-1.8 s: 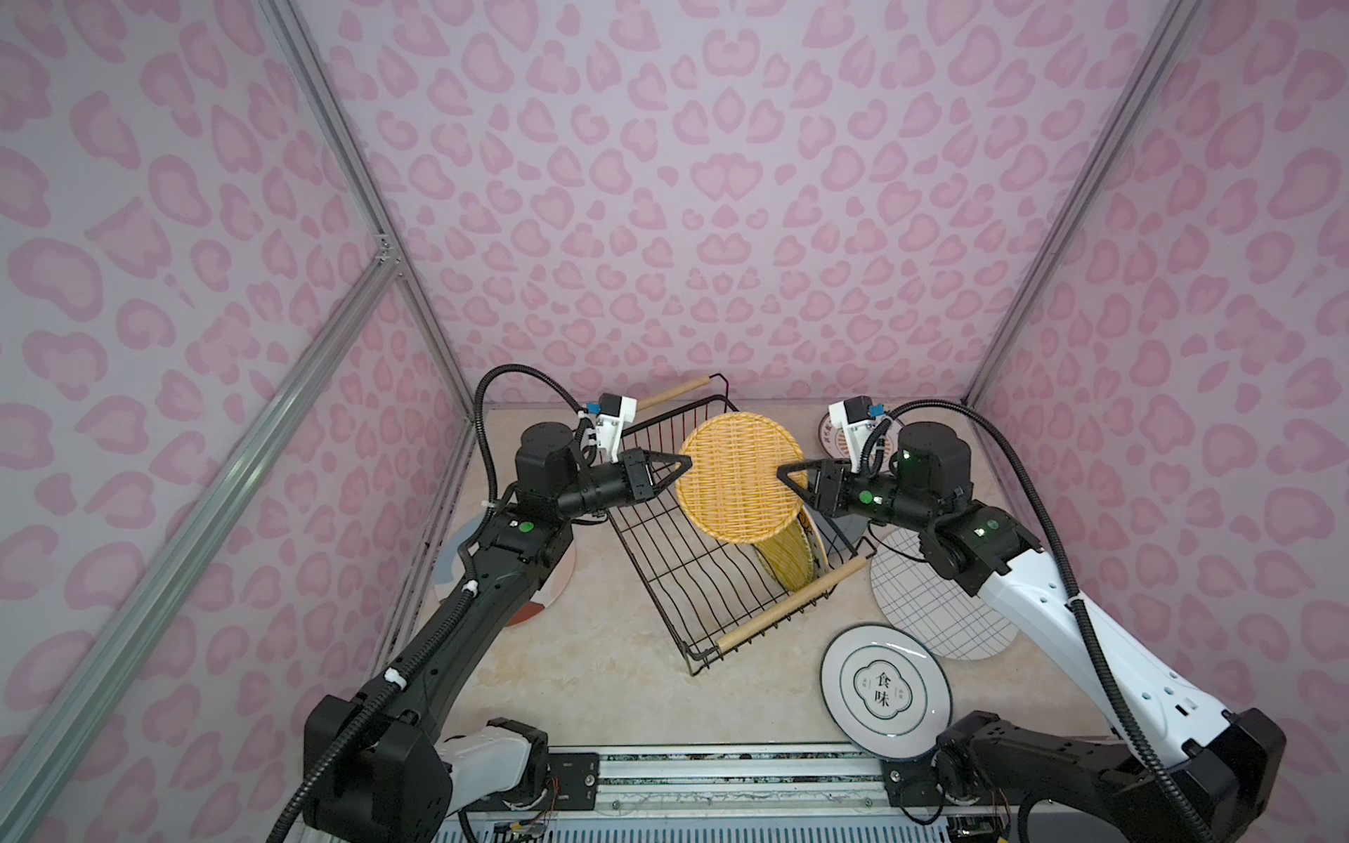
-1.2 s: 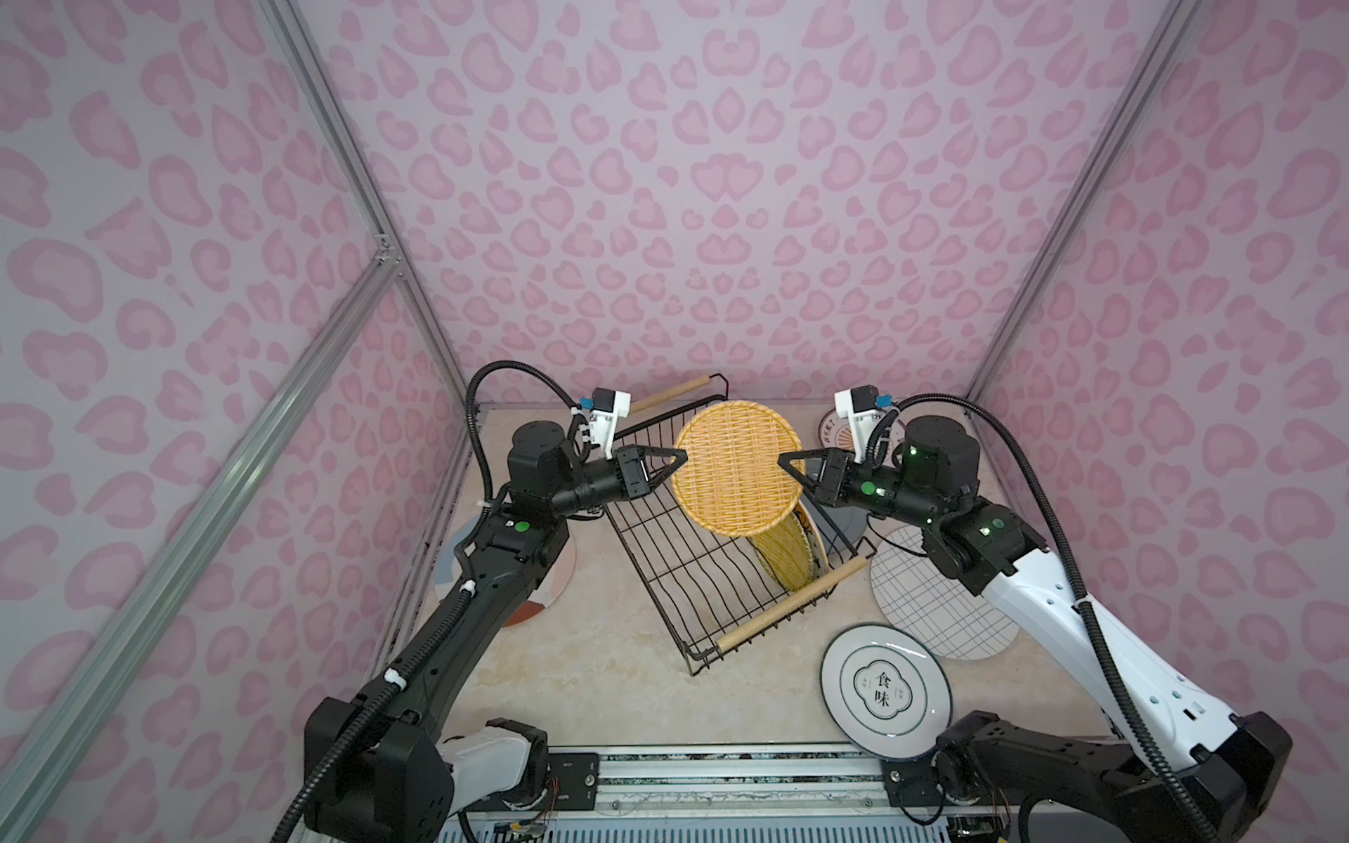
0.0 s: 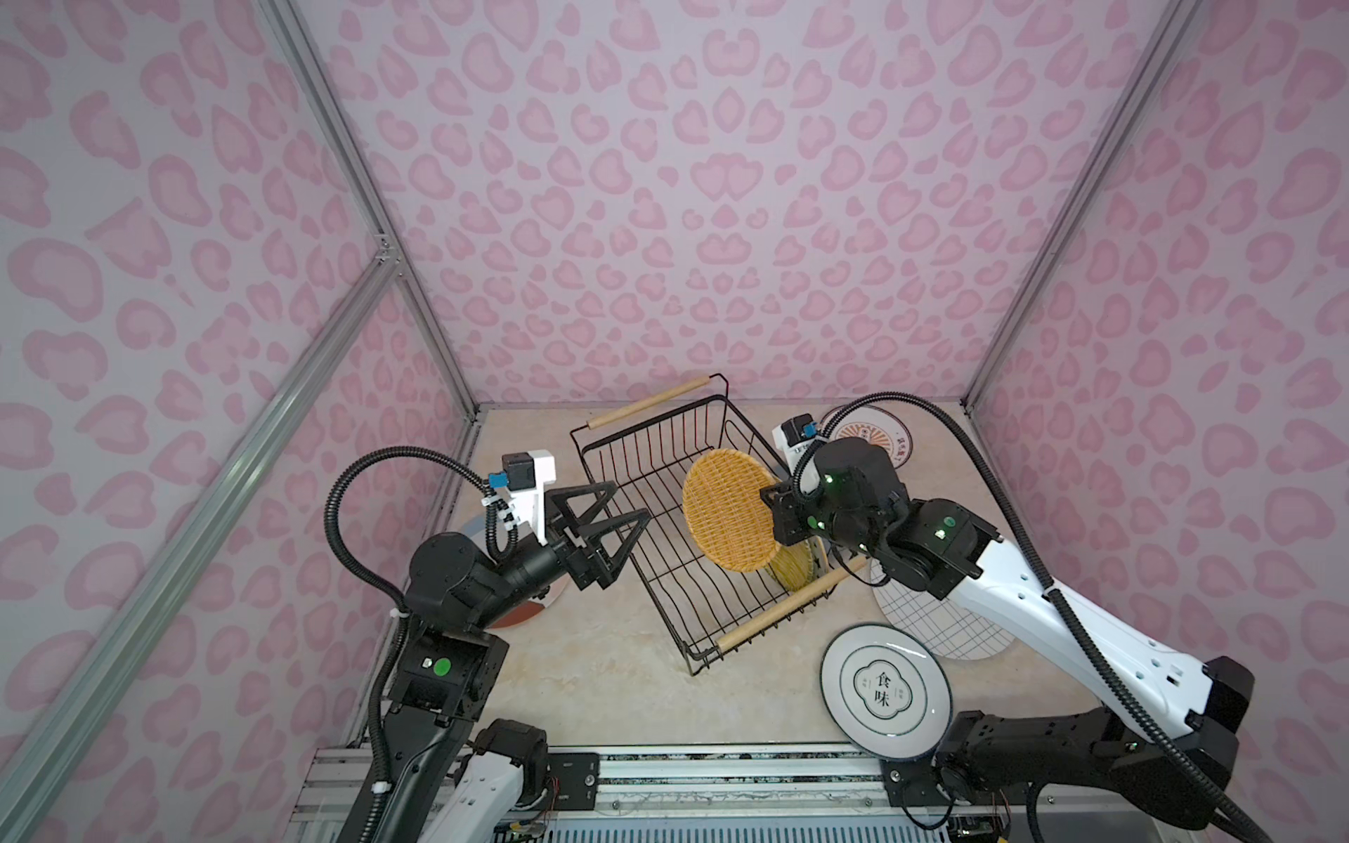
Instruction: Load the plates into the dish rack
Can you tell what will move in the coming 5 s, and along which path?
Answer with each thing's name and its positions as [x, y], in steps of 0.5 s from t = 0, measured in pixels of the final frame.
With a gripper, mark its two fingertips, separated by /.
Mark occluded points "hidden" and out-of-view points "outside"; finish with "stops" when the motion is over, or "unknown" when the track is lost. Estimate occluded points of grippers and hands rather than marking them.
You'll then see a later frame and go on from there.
orange woven plate: [733, 510] [744, 525] [761, 533] [766, 535] [768, 536] [769, 545] stops
robot's left gripper: [616, 485]/[648, 513] [607, 519]/[645, 545] [608, 523]/[646, 548] stops
robot's right gripper: [763, 492]/[766, 491] [762, 507]/[765, 505] [770, 513]/[773, 511] [773, 517]/[776, 515] [780, 516]/[783, 515] [774, 526]/[777, 524] [771, 532]/[778, 528] [765, 531]/[777, 524] [761, 527]/[776, 518] [759, 524]/[778, 514] [751, 523]/[783, 506]

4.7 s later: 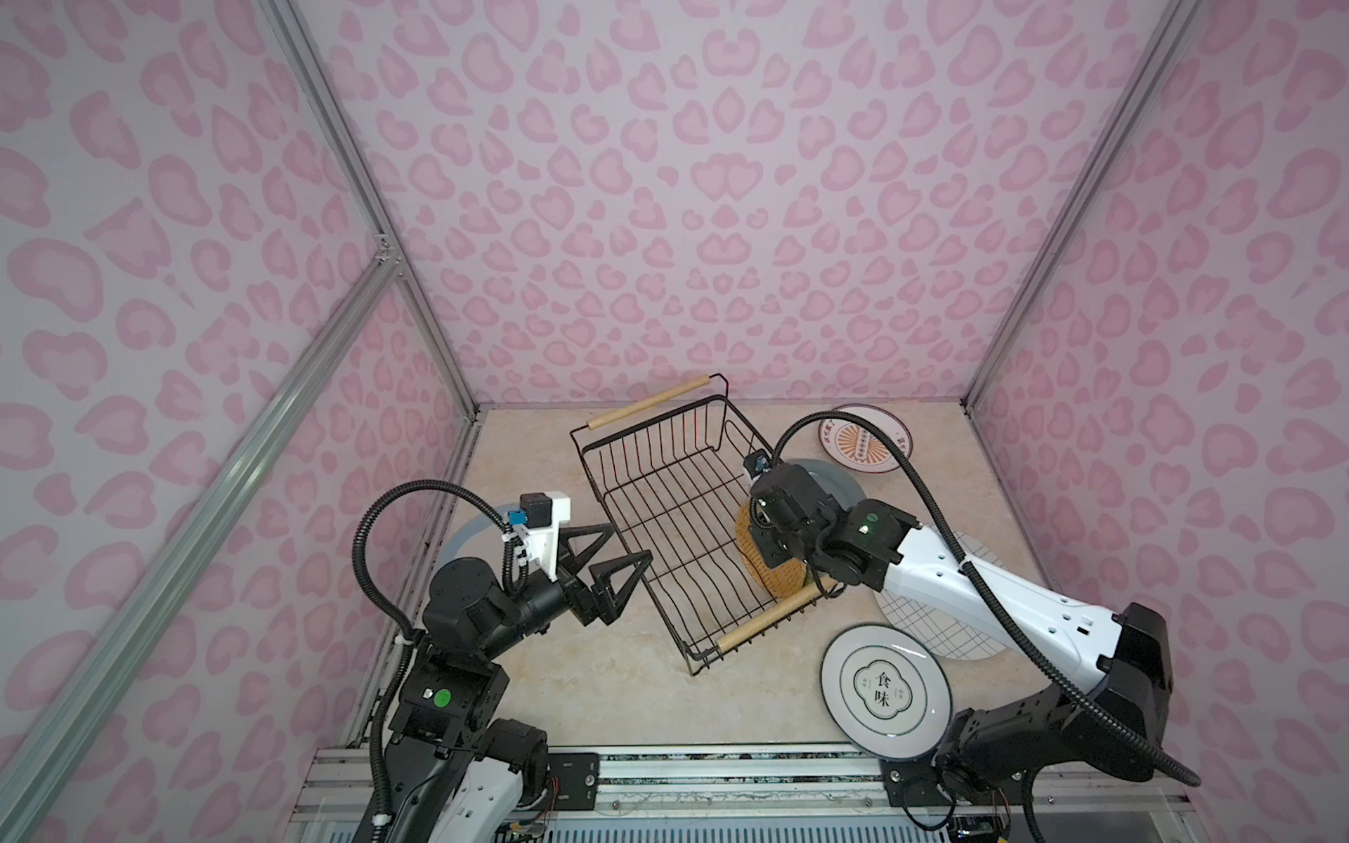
blue, pink and rust patterned plate: [506, 565] [506, 565] [506, 565] [506, 565] [506, 565] [507, 553] [512, 535] [522, 527] stops
robot's left gripper: [614, 528]/[650, 554] [611, 530]/[650, 549] [519, 565]/[564, 535] [491, 622]/[506, 567] [504, 651]/[514, 598] [516, 624]/[520, 584] [521, 597]/[521, 595] [516, 604]/[517, 598] [487, 600]/[491, 549] [460, 573]/[477, 527] [467, 559]/[491, 521]
robot's right gripper: [758, 524]/[778, 513] [748, 524]/[788, 502] [745, 505]/[789, 484] [742, 497]/[783, 480] [743, 498]/[786, 481] [742, 494]/[784, 478] [743, 488]/[785, 473] [739, 492]/[780, 477] [727, 496]/[769, 479] stops

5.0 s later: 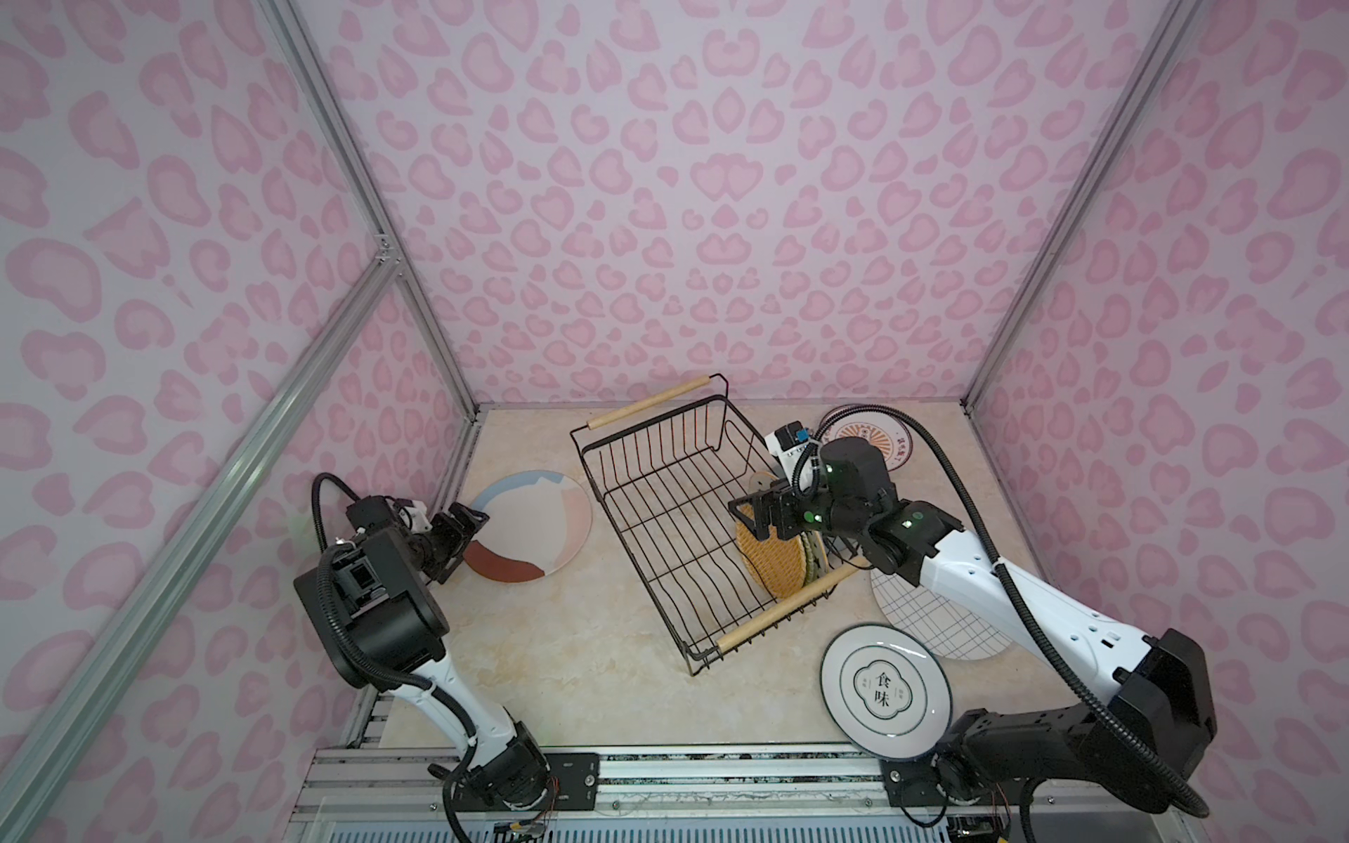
blue, pink and rust patterned plate: [523, 527] [531, 524] [536, 516] [541, 505] [536, 511] [514, 516] [485, 495] [481, 464] [542, 397] [610, 352] [693, 390]
robot's left gripper: [467, 559]/[491, 521] [484, 559]/[504, 521] [500, 554]/[511, 522] [505, 531]/[506, 528] [500, 534]/[500, 532] [478, 540]/[479, 537] [452, 513]/[454, 510] [447, 487]/[449, 484] [437, 420]/[439, 418] [565, 380]/[567, 378] [631, 413]/[632, 411]
robot's right gripper: [730, 505]/[770, 487] [731, 501]/[770, 484] [731, 501]/[770, 483] [731, 501]/[770, 484] [730, 501]/[769, 485] [728, 499]/[767, 484] [713, 496]/[749, 478] [693, 487]/[716, 468] [714, 481]/[739, 464] [765, 439]/[789, 437] [778, 397]/[791, 407]

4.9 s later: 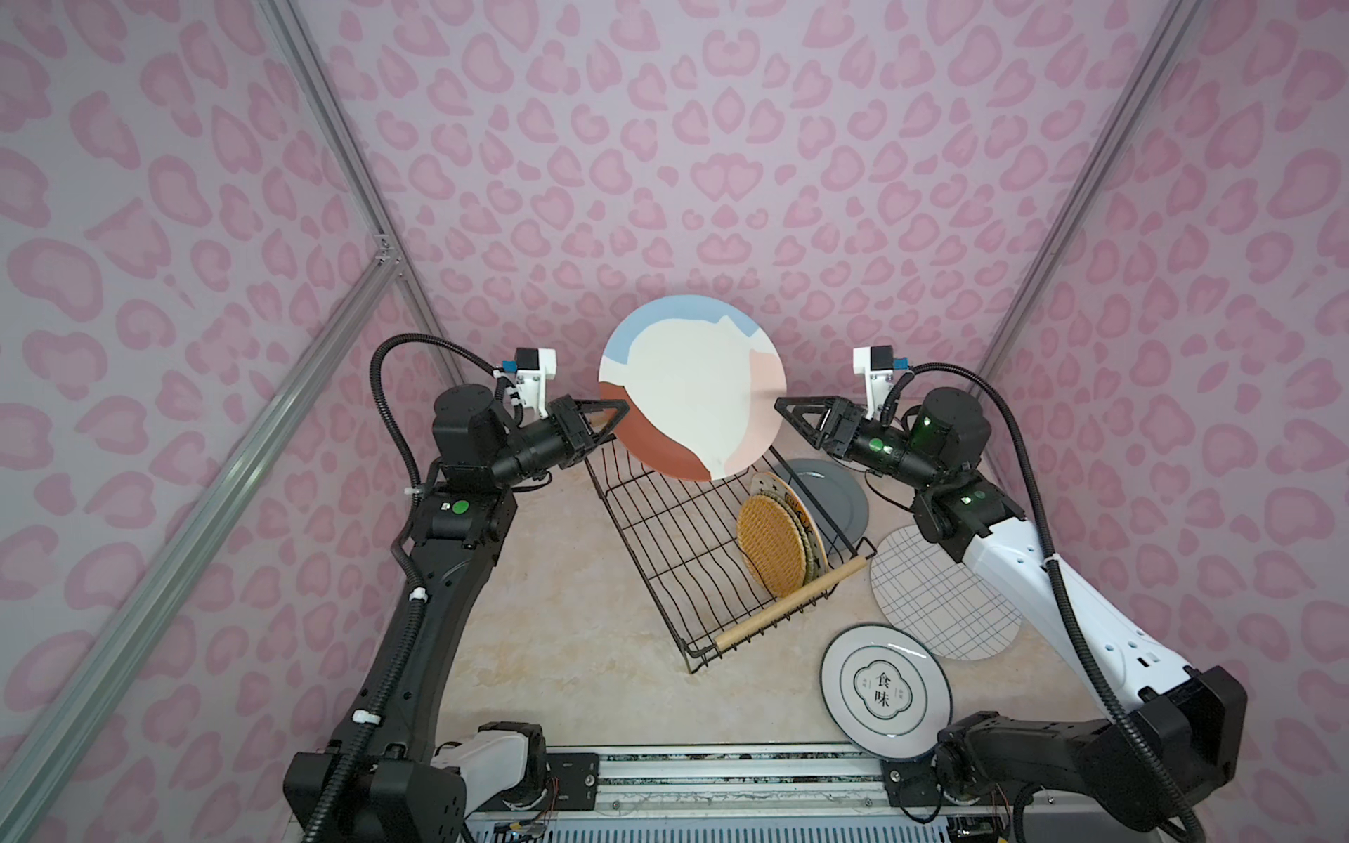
blue, pink and rust patterned plate: [691, 388] [701, 399] [706, 401] [710, 405] [718, 413] [728, 427] [732, 483] [744, 512] [753, 519] [762, 526] [760, 532]
robot's left gripper: [626, 406]/[627, 405] [637, 419]/[638, 418] [640, 417]/[641, 416] [640, 421]/[641, 420] [620, 432]/[638, 416] [630, 434]/[652, 449] [615, 481]/[651, 496] [614, 512]/[653, 524] stops
robot's right gripper: [779, 402]/[794, 410] [768, 393]/[776, 405] [767, 400]/[770, 405] [772, 404]/[772, 404] [780, 412]/[780, 412] [782, 415]/[783, 415] [767, 469]/[769, 469] [773, 487]/[775, 487] [780, 495]/[782, 494] [778, 503]/[780, 502] [774, 510]/[776, 509]

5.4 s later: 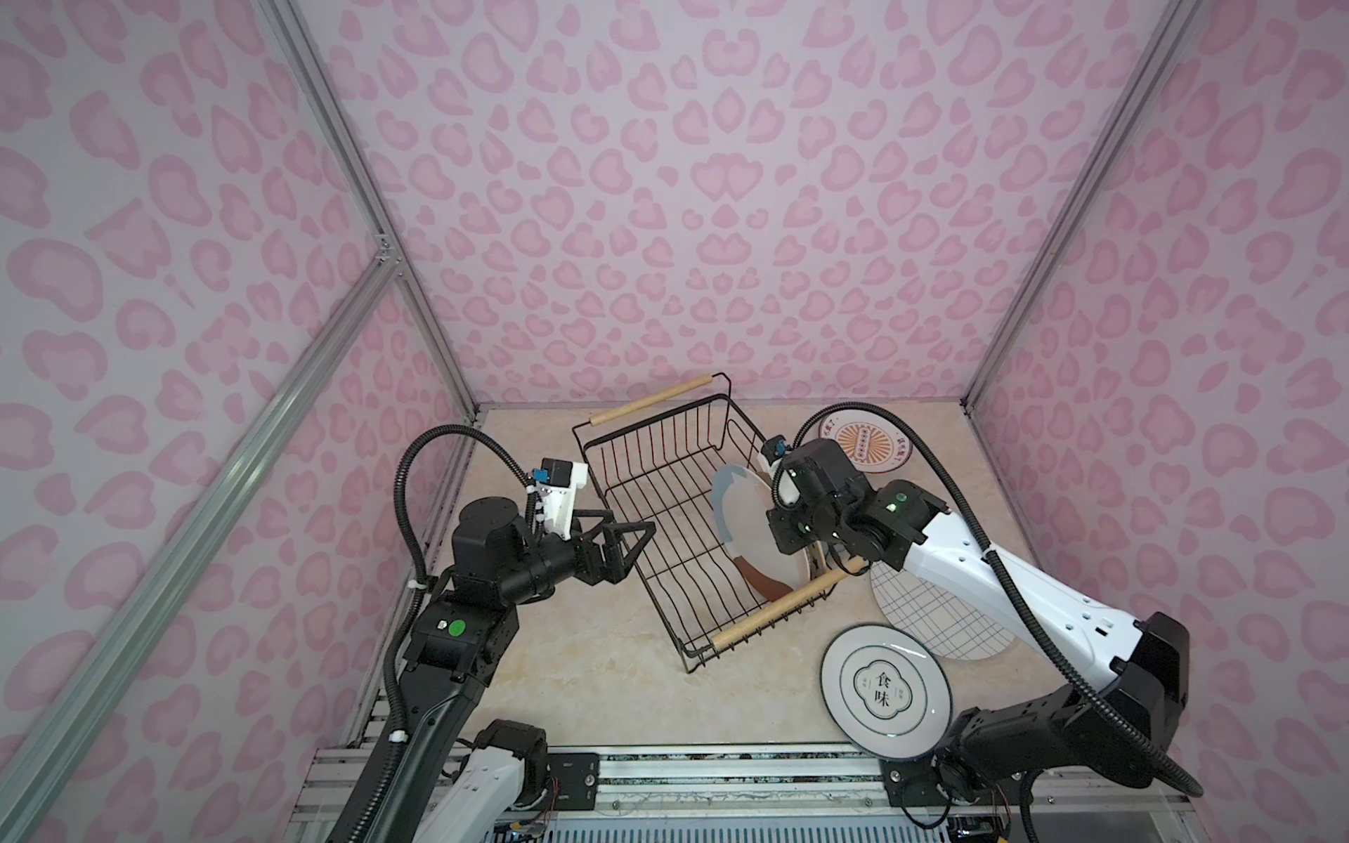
blue, pink and rust patterned plate: [759, 535] [755, 537] [756, 537] [755, 537] [753, 537] [752, 539] [754, 538] [755, 537] [755, 537] [752, 537] [726, 540]
black wire dish rack: [712, 518] [710, 521] [710, 521] [707, 521] [704, 521] [704, 521] [704, 521] [704, 521] [704, 521] [702, 521] [677, 521]
robot's left gripper: [614, 514]/[653, 527] [613, 514]/[653, 527] [613, 515]/[653, 528] [612, 514]/[652, 527] [612, 514]/[652, 527] [612, 514]/[652, 526] [611, 514]/[651, 525] [581, 516]/[630, 510] [584, 521]/[608, 510] [596, 505]/[599, 504] [570, 498]/[573, 497]
robot's right gripper: [774, 515]/[776, 514] [766, 519]/[775, 515] [770, 513]/[782, 508] [776, 510]/[778, 509] [772, 513]/[774, 512] [769, 518]/[775, 515] [769, 505]/[791, 496] [823, 495]/[851, 492] [824, 492]/[856, 495] [807, 504]/[827, 503] [786, 515]/[804, 513]

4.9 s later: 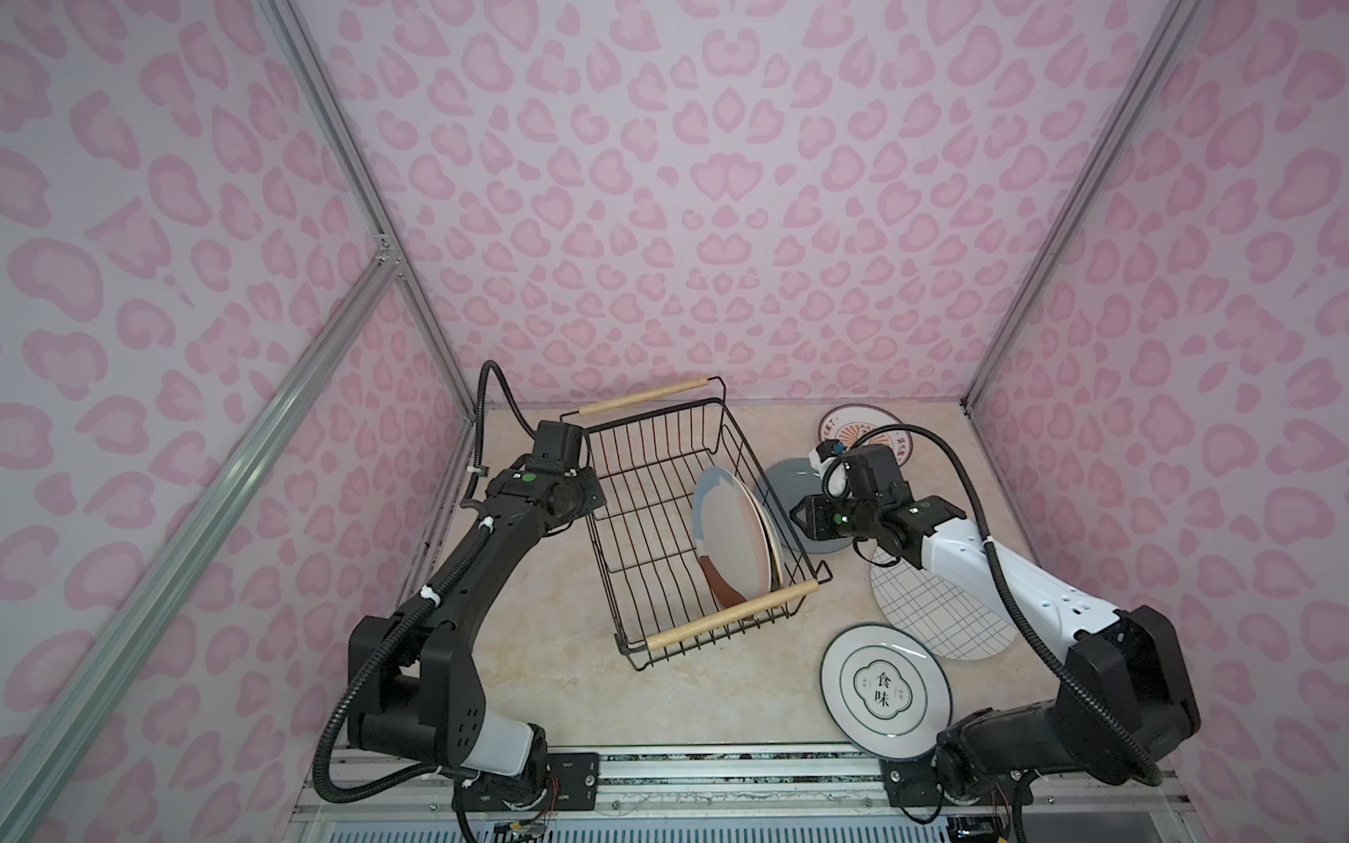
blue, pink and rust patterned plate: [731, 540] [704, 540] stops
black wire dish rack: [683, 521] [655, 521] stops
white plate with black characters: [885, 689] [885, 689] [885, 689] [885, 689] [883, 689] [869, 687] [814, 664] [808, 667] [807, 668] stops
robot's left gripper: [580, 498]/[582, 497] [554, 499]/[556, 498] [536, 489]/[570, 474] [559, 497]/[598, 484] [581, 494]/[617, 486] [582, 492]/[618, 485] [581, 493]/[617, 485] [579, 495]/[616, 487] [580, 497]/[617, 489] [580, 497]/[617, 489] [602, 492]/[636, 490]
robot's right gripper: [790, 514]/[809, 512] [785, 506]/[804, 505] [828, 506]/[856, 511] [898, 569]/[929, 601] [917, 629]/[954, 682] [897, 652]/[937, 705] [846, 616]/[876, 663] [841, 620]/[871, 658] [841, 648]/[869, 676] [843, 665]/[862, 679] [846, 672]/[850, 675]

